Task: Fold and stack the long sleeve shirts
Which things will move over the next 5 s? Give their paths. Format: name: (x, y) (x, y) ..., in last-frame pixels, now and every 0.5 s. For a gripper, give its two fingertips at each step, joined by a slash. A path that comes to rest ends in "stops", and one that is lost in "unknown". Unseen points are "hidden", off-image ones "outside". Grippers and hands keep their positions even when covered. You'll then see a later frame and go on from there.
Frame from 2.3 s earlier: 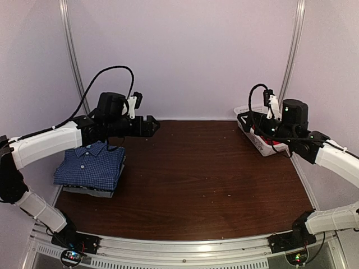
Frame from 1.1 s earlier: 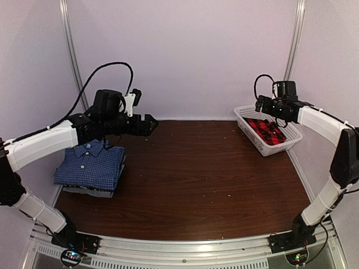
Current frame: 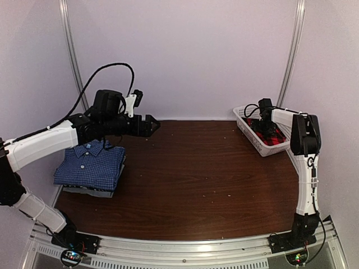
red and black plaid shirt: (265, 132) (265, 132) (263, 129) (265, 111) (250, 98) (236, 85) (220, 89) (205, 103) (199, 129) (193, 154) (188, 173)
white plastic basket: (266, 130) (266, 130) (266, 130) (267, 130) (266, 131) (262, 133) (259, 134) stops
robot's left gripper: (141, 123)/(160, 125) (141, 124)/(159, 126) (140, 123)/(159, 125) (141, 123)/(159, 125) (141, 123)/(159, 124) (141, 125)/(159, 126) (140, 124)/(158, 124) (138, 123)/(157, 123) (137, 122)/(156, 123) (124, 129)/(143, 126) (139, 138)/(156, 136)
robot's right gripper: (253, 131)/(269, 133) (259, 132)/(263, 133) (263, 124)/(263, 124) (268, 86)/(268, 86) (246, 68)/(247, 68) (227, 63)/(228, 63) (225, 39)/(226, 39) (221, 35)/(222, 35) (209, 50)/(210, 50) (166, 168)/(179, 158) (185, 135)/(202, 129)

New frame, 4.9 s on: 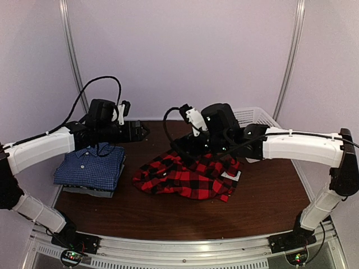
red and black plaid shirt: (188, 173) (188, 173) (190, 174) (197, 175) (202, 178) (202, 183) stops
robot's left gripper: (132, 135)/(150, 132) (167, 166)/(182, 169) (171, 187)/(184, 189) (166, 186)/(170, 187) (160, 161)/(163, 161) (160, 144)/(164, 143) (167, 164)/(181, 165) (175, 181)/(190, 184) (179, 178)/(180, 179) (173, 174)/(189, 177) (178, 171)/(189, 173)
robot's right gripper: (172, 145)/(191, 135) (188, 138)/(203, 133) (189, 148)/(202, 141) (205, 152)/(207, 152) (225, 167)/(226, 167) (221, 167)/(230, 167) (211, 157)/(228, 154) (202, 165)/(217, 159) (209, 164)/(213, 162) (210, 162)/(210, 161) (210, 161)/(210, 161)

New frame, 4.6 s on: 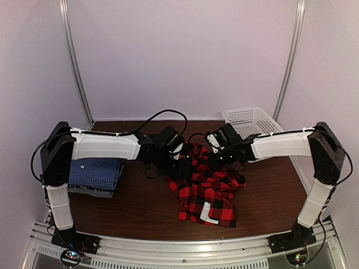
red and black plaid shirt: (203, 183) (203, 182) (203, 176) (198, 154) (189, 144) (187, 151) stops
robot's left gripper: (173, 173)/(191, 176) (179, 172)/(183, 173) (160, 146)/(160, 146) (143, 117)/(143, 117) (135, 104)/(140, 103) (139, 126)/(151, 124) (149, 173)/(162, 172) (157, 179)/(164, 178) (148, 147)/(148, 147) (141, 163)/(153, 161) (155, 179)/(166, 176)
robot's right gripper: (210, 161)/(210, 161) (211, 159)/(211, 159) (226, 141)/(226, 141) (247, 107)/(248, 107) (233, 107)/(235, 107) (215, 131)/(230, 129) (207, 166)/(221, 163) (203, 167)/(212, 166) (208, 157)/(208, 157) (214, 149)/(214, 149) (214, 150)/(214, 150)

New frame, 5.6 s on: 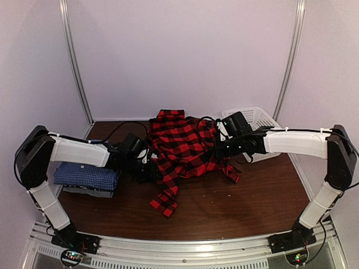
red and black plaid shirt: (187, 150) (186, 150) (180, 141) (181, 142) (182, 141) (184, 142) stops
white plastic basket: (257, 134) (257, 134) (257, 134) (257, 134) (259, 133) (262, 133) (264, 133) stops
robot's left gripper: (154, 181)/(163, 178) (159, 175)/(159, 175) (118, 104)/(118, 104) (121, 111)/(121, 111) (114, 104)/(114, 104) (114, 102)/(114, 102) (111, 105)/(120, 102) (127, 110)/(140, 107) (165, 156)/(177, 154) (184, 165)/(195, 160) (189, 160)/(196, 156)
robot's right gripper: (214, 150)/(214, 150) (215, 151)/(215, 151) (222, 145)/(222, 145) (224, 143)/(224, 143) (235, 146)/(235, 146) (240, 147)/(240, 147) (237, 144)/(243, 143) (226, 150)/(239, 147) (227, 160)/(240, 158) stops

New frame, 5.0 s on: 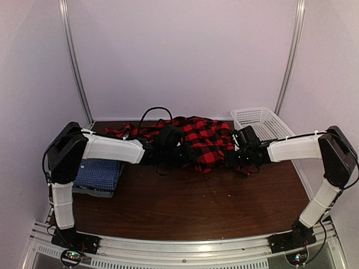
red and black plaid shirt: (186, 142) (185, 143) (182, 149) (179, 160) (179, 161) (178, 164) (181, 171) (183, 178) stops
robot's left gripper: (189, 160)/(196, 156) (190, 160)/(190, 160) (165, 160)/(165, 159) (147, 181)/(147, 181) (144, 185)/(144, 185) (132, 187)/(132, 187) (122, 193)/(123, 193) (113, 195)/(124, 196) (138, 182)/(149, 181) (158, 184)/(168, 183) (146, 192)/(156, 192)
robot's right gripper: (225, 159)/(239, 157) (225, 159)/(239, 158) (221, 164)/(235, 162) (219, 171)/(234, 168) (225, 185)/(238, 183) (230, 188)/(231, 188) (229, 216)/(239, 213) (234, 182)/(248, 182) (252, 175)/(265, 178) (252, 177)/(264, 181) (249, 180)/(260, 183)

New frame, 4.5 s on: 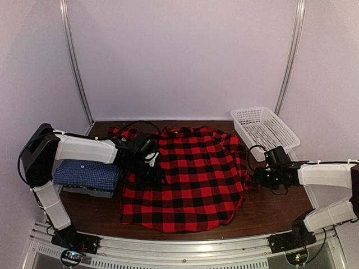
red and black plaid shirt: (183, 178) (181, 178) (180, 179) (179, 178) (179, 175) (175, 179) stops
robot's left gripper: (157, 185)/(167, 185) (145, 192)/(155, 192) (142, 191)/(152, 191) (143, 188)/(153, 188) (150, 175)/(160, 175) (153, 167)/(163, 166) (155, 166)/(165, 163) (149, 172)/(162, 168) (144, 179)/(156, 175) (144, 186)/(151, 184) (142, 187)/(150, 185)
robot's right gripper: (252, 178)/(264, 181) (248, 180)/(260, 183) (257, 174)/(258, 175) (270, 127)/(271, 127) (254, 81)/(255, 82) (185, 119)/(186, 119) (178, 148)/(178, 148) (169, 154)/(179, 153) (187, 158)/(199, 157) (206, 178)/(218, 176) (216, 189)/(227, 188)

